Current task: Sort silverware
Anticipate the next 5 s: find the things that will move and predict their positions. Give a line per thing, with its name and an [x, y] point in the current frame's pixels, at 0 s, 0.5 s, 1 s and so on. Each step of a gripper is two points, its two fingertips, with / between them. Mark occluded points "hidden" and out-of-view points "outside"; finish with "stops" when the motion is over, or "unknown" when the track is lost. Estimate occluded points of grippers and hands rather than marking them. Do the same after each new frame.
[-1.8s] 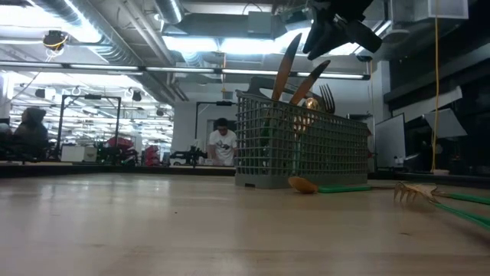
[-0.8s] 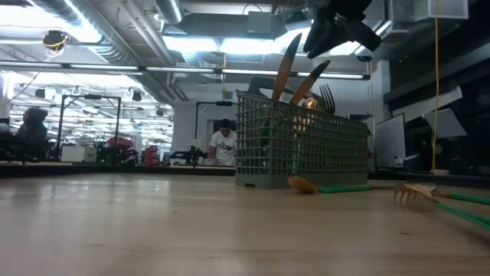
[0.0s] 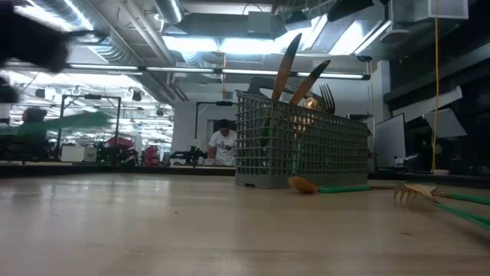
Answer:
gold spoon with green handle: [34, 127] [178, 37] [222, 43] [257, 59] [270, 84] [273, 88] [275, 82] stops
robot's left gripper: outside [166, 61]/[166, 61] [229, 35]/[229, 35] [260, 67]/[260, 67] [273, 71]/[271, 73] [274, 70]/[274, 71] [276, 59]/[276, 59] stops
robot's right gripper: [330, 17]/[330, 15] [360, 33]/[361, 33] [374, 36]/[373, 39] [374, 36]/[373, 39] [374, 36]/[373, 39] [374, 36]/[373, 39] [374, 36]/[373, 39] [374, 36]/[373, 39] [374, 36]/[373, 39] [374, 36]/[373, 39] [333, 12]/[332, 14]

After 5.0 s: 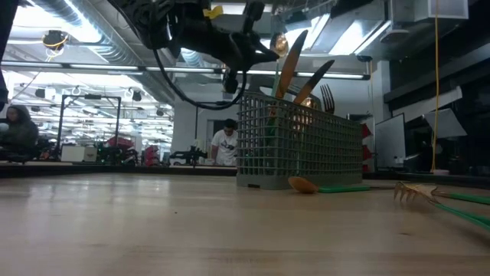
grey cutlery basket: [299, 140] [299, 140] [299, 140] [299, 140] [303, 140] [307, 140] [310, 140] stops
gold spoon with green handle: [276, 79] [279, 72] [279, 72] [280, 72] [288, 85] [295, 97] [305, 115] [314, 131] [317, 135] stops
gold knife with green handle: [279, 102] [279, 102] [279, 102] [279, 102] [285, 101] [292, 100] stops
gold knife with green handle: [291, 113] [291, 113] [291, 113] [291, 113] [297, 113] [302, 112] stops
robot's left gripper: [278, 57]/[278, 57] [280, 49]/[280, 49] [281, 48]/[281, 48] [281, 50]/[280, 50] [276, 49]/[276, 49] [266, 50]/[266, 50] [261, 35]/[261, 35] [265, 41]/[265, 41] [281, 75]/[281, 75] [283, 97]/[283, 96] [278, 109]/[278, 109]
robot's right gripper: [333, 12]/[332, 14] [303, 14]/[304, 18] [277, 38]/[277, 42] [275, 42]/[275, 43] [283, 52]/[283, 53] [291, 56]/[290, 58] [291, 55]/[290, 58] [301, 68]/[300, 71] [315, 25]/[313, 30] outside outside

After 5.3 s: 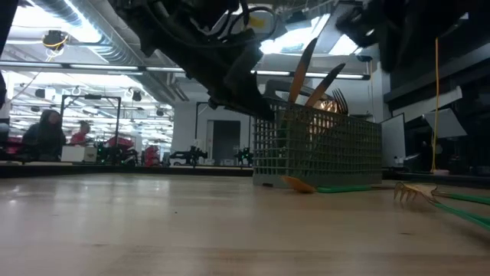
gold fork with green handle: [450, 209] [450, 209] [452, 208] [449, 209] [401, 209] [399, 179] [358, 117] [337, 64] [329, 29] [324, 29] [320, 29]
robot's left gripper: [271, 119]/[271, 119] [257, 134]/[257, 134] [252, 139]/[252, 139] [250, 141]/[250, 141] [247, 141]/[247, 141] [241, 111]/[241, 111] [230, 91]/[230, 91] [225, 95]/[225, 95] [230, 91]/[230, 91] [269, 22]/[270, 22] [278, 22]/[278, 22]
robot's right gripper: [407, 57]/[391, 63] [437, 136]/[394, 141] [459, 192]/[397, 189] [466, 199]/[424, 197] [463, 200]/[425, 197] [448, 158]/[417, 157] [395, 91]/[377, 88] [370, 60]/[358, 56] [372, 32]/[364, 28] [372, 36]/[365, 32] [358, 32]/[351, 29]

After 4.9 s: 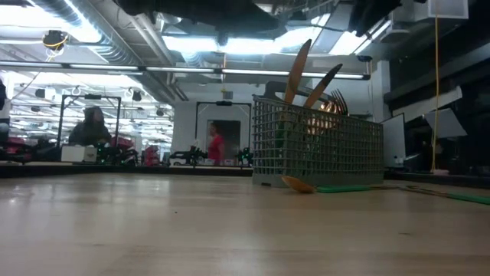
gold fork with green handle: [320, 29] [317, 29] [314, 33] [311, 36] [310, 37] [308, 40] [303, 45] [296, 48] [308, 26] [314, 4] hidden
robot's left gripper: [277, 24]/[277, 24] [278, 22]/[281, 18] [278, 34]/[282, 25] [277, 39]/[280, 32] [279, 36]/[279, 35] [278, 36]/[278, 36] [274, 45]/[274, 45] [271, 49]/[271, 49] [279, 28]/[279, 28] outside outside
robot's right gripper: [360, 33]/[353, 29] [356, 33]/[350, 29] [347, 38]/[340, 33] [341, 37]/[335, 33] [341, 37]/[335, 33] [333, 34]/[328, 30] [345, 19]/[342, 16] [380, 15]/[383, 17] [357, 10]/[359, 19] outside outside

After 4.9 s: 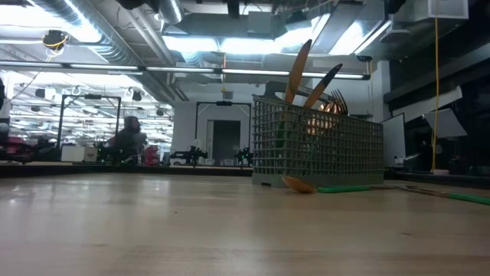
gold fork with green handle: hidden hidden hidden [325, 2] [332, 21] [340, 41] [348, 70] [348, 87] [345, 107] [342, 127] [341, 135]
robot's left gripper: outside outside outside outside [281, 8]/[285, 1] [278, 31]/[282, 24] [278, 34]/[281, 28] [278, 34]/[282, 27] [277, 37]/[281, 30] [277, 37]/[281, 30] [262, 71]/[265, 63]
robot's right gripper: outside outside outside outside outside outside [357, 22]/[357, 22] [351, 41]/[351, 41] [349, 66]/[350, 67] [346, 55]/[350, 57] [367, 23]/[365, 34]

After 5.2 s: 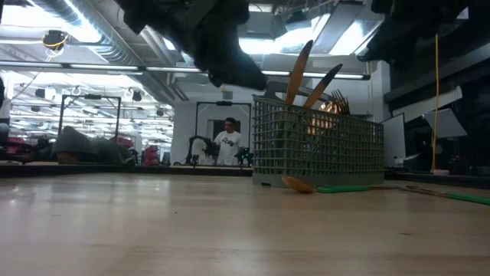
gold knife with green handle: [302, 116] [302, 116] [302, 116] [300, 114] [299, 113] [298, 112] [298, 112] [298, 112] [297, 111] [295, 109] [293, 108]
gold spoon with green handle: [323, 186] [323, 186] [323, 186] [323, 186] [323, 186] [323, 186] [319, 187] [314, 187] stops
flat gold utensil with green handle: [452, 195] [452, 195] [452, 195] [452, 195] [452, 195] [452, 195] [453, 196] [454, 196] [457, 194] [460, 189] [463, 184]
robot's left gripper: [263, 87]/[264, 81] [293, 134]/[290, 139] [290, 137]/[288, 142] [290, 138]/[287, 143] [289, 139]/[287, 143] [289, 139]/[287, 143] [287, 141]/[285, 145] [287, 139]/[285, 143] [279, 107]/[278, 108] [272, 96]/[270, 95] [263, 82]/[261, 80]
robot's right gripper: [370, 43]/[367, 54] [399, 95]/[398, 104] [431, 160]/[439, 162] [446, 184]/[455, 186] [452, 186]/[462, 187] [446, 187]/[456, 188] [457, 201]/[468, 201] [462, 201]/[464, 201] [461, 199]/[464, 199] [454, 185]/[456, 185] [480, 183]/[481, 183]

